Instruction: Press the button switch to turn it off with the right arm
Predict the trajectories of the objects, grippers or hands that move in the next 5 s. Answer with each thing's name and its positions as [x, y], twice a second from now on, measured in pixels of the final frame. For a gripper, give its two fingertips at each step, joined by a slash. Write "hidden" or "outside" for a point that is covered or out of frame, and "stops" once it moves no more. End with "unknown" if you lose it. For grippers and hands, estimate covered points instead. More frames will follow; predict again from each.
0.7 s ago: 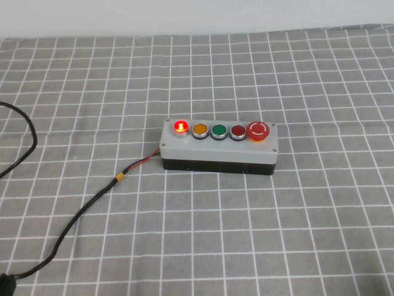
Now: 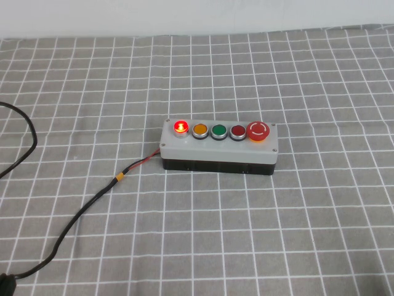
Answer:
robot's right gripper: outside outside outside outside outside [305, 47]/[305, 47] [199, 102]/[199, 102] [179, 116]/[179, 116] [182, 120]/[182, 120] [183, 120]/[183, 120] outside

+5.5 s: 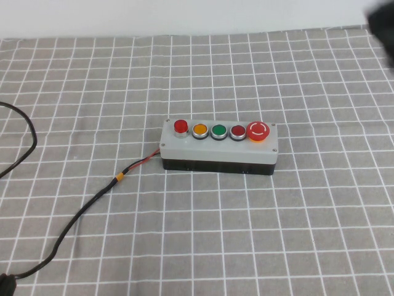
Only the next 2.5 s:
robot's right gripper: [389, 25]/[389, 25] outside outside outside outside outside

